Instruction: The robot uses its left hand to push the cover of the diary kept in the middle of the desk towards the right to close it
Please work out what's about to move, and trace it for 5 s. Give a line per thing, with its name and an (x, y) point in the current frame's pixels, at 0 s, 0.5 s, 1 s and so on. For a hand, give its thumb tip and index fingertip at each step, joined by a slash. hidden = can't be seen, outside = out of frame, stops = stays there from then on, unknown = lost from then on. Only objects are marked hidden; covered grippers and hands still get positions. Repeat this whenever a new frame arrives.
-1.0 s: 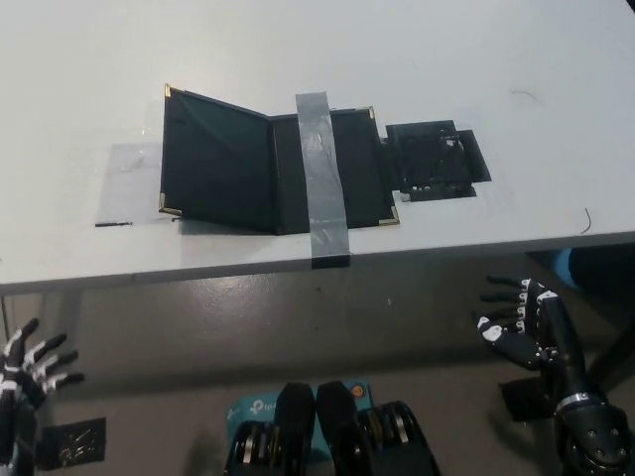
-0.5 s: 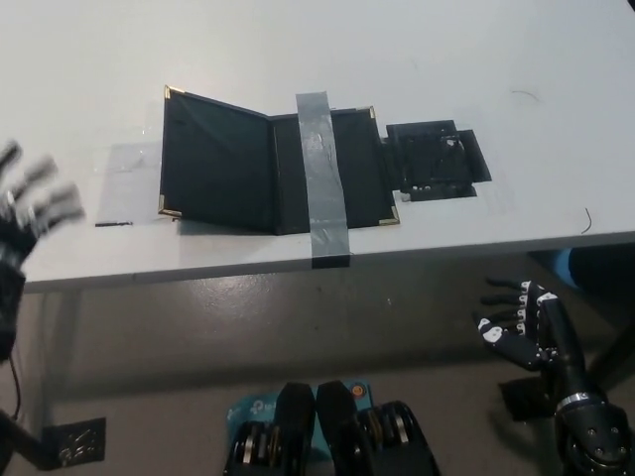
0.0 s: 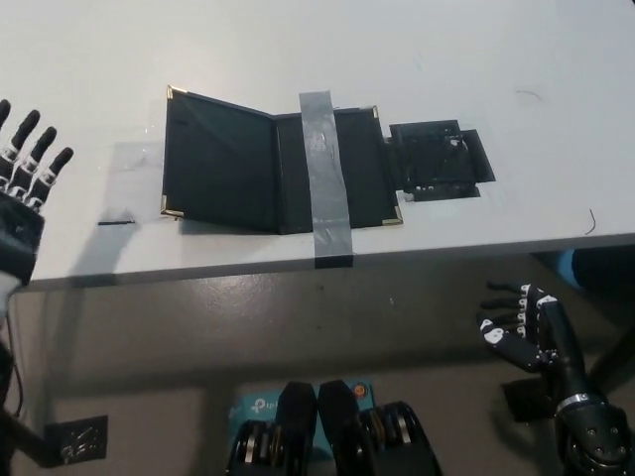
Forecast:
black diary with gold corners: (275, 166) (275, 166) (275, 166) (284, 165) (309, 154) (330, 156) (345, 165) (347, 159) (339, 164) (334, 166) (332, 167)
left robot hand: (0, 138)/(5, 102) (4, 142)/(84, 145) (67, 155)/(136, 166) (117, 144)/(170, 165) (238, 142)/(246, 146) (328, 170)/(299, 154) (366, 233)/(335, 180) (350, 231)/(345, 174) (354, 194)/(320, 165) (304, 204)/(287, 179) (183, 252)/(198, 250)
right robot hand: (477, 315)/(487, 285) (482, 309)/(488, 281) (474, 302)/(477, 273) (472, 299)/(474, 273) (472, 301)/(472, 276) (471, 304)/(472, 280) (468, 310)/(468, 285) (467, 312)/(467, 284) (466, 317)/(467, 289) (466, 322)/(467, 295) (466, 324)/(467, 298)

